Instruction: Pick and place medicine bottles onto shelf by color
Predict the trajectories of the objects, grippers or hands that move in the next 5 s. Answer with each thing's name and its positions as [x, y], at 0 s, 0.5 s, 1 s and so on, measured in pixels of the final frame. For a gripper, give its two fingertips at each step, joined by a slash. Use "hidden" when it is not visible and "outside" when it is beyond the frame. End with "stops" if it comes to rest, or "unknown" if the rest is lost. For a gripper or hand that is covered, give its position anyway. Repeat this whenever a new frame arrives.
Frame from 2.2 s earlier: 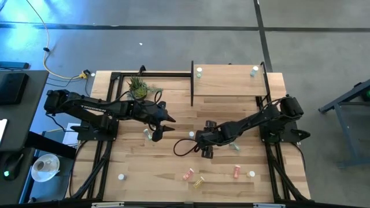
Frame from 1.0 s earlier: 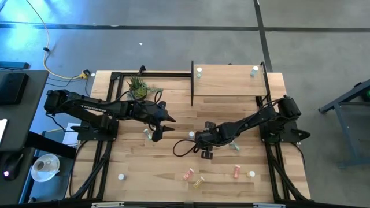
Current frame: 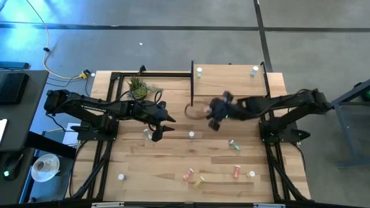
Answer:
robot's right gripper: [208, 109]/[210, 106] [224, 81]/[227, 78] [238, 70]/[241, 68] [238, 73]/[241, 72] stops

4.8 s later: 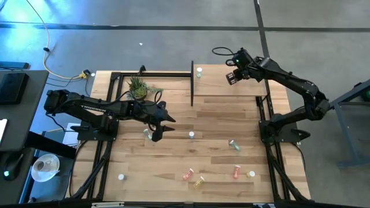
robot's right gripper: [237, 74]/[240, 72] [236, 74]/[240, 73] [236, 73]/[240, 72] [235, 74]/[240, 72] [235, 72]/[240, 70] [234, 71]/[239, 69] [230, 95]/[234, 91] [229, 115]/[232, 111] [227, 136]/[230, 131] [210, 158]/[209, 152] [199, 166]/[197, 159]

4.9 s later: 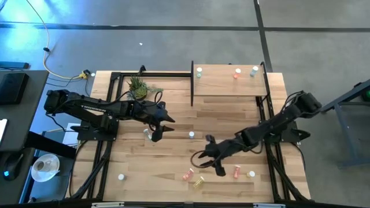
yellow medicine bottle: [199, 182] [199, 182] hidden hidden hidden hidden hidden hidden hidden hidden [183, 135]
robot's left gripper: [175, 122]/[174, 130] [174, 123]/[174, 130] [173, 122]/[173, 129] [172, 121]/[174, 128] [172, 121]/[173, 128] [172, 121]/[173, 128] [172, 122]/[173, 128] [171, 127]/[172, 133] [170, 134]/[170, 140] [171, 138]/[170, 144] [173, 135]/[172, 142]
robot's right gripper: [200, 165]/[198, 159] [198, 170]/[195, 163] [200, 185]/[197, 179] [199, 189]/[195, 183] [199, 188]/[195, 183] [199, 187]/[196, 182] [199, 186]/[197, 183] [195, 177]/[194, 174] [188, 159]/[187, 156] [184, 140]/[182, 139] [180, 135]/[178, 134]

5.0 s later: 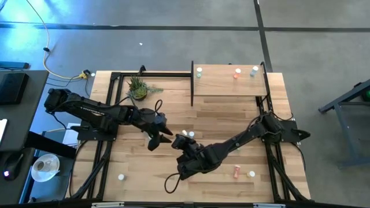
yellow medicine bottle: [183, 135] [182, 134] [181, 133] [180, 132] [181, 131] [181, 127] [182, 117] [183, 107] [184, 99] [185, 93] [186, 93]
robot's left gripper: [173, 135]/[172, 142] [175, 134]/[174, 140] [177, 133]/[176, 139] [177, 134]/[176, 138] [177, 134]/[176, 138] [179, 129]/[179, 132] [181, 119]/[181, 123] [182, 107]/[182, 111] [183, 97]/[183, 101] [186, 92]/[187, 96] [187, 93]/[187, 97]
robot's right gripper: [180, 135]/[178, 134] [178, 135]/[176, 135] [177, 133]/[175, 133] [177, 132]/[174, 131] [178, 133]/[174, 131] [181, 131]/[178, 129] [185, 130]/[184, 127] [194, 109]/[194, 104] [202, 86]/[204, 79] [194, 91]/[193, 83] [189, 94]/[188, 87]

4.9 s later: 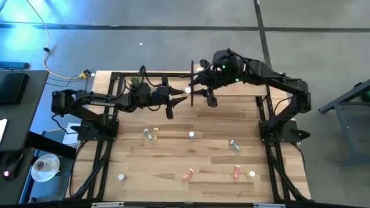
yellow medicine bottle: [186, 92] [186, 93] [186, 93] [186, 93] [186, 92] [188, 90] [197, 79] [207, 69] hidden hidden hidden
robot's right gripper: [191, 93]/[190, 87] [188, 95]/[187, 89] [187, 93]/[187, 87] [187, 94]/[187, 87] [185, 95]/[185, 88] [186, 94]/[186, 90] [189, 89]/[189, 84] [203, 70]/[204, 65] [214, 64]/[216, 60] [215, 69]/[217, 66] [213, 71]/[216, 68]

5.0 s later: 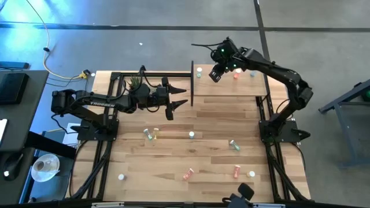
robot's right gripper: [213, 71]/[216, 68] [215, 70]/[217, 68] [215, 71]/[217, 68] [215, 72]/[218, 69] [216, 71]/[219, 69] [216, 72]/[220, 68] [218, 69]/[222, 66] [225, 72]/[229, 68] [232, 83]/[236, 80] [230, 90]/[234, 86] [231, 86]/[235, 83]

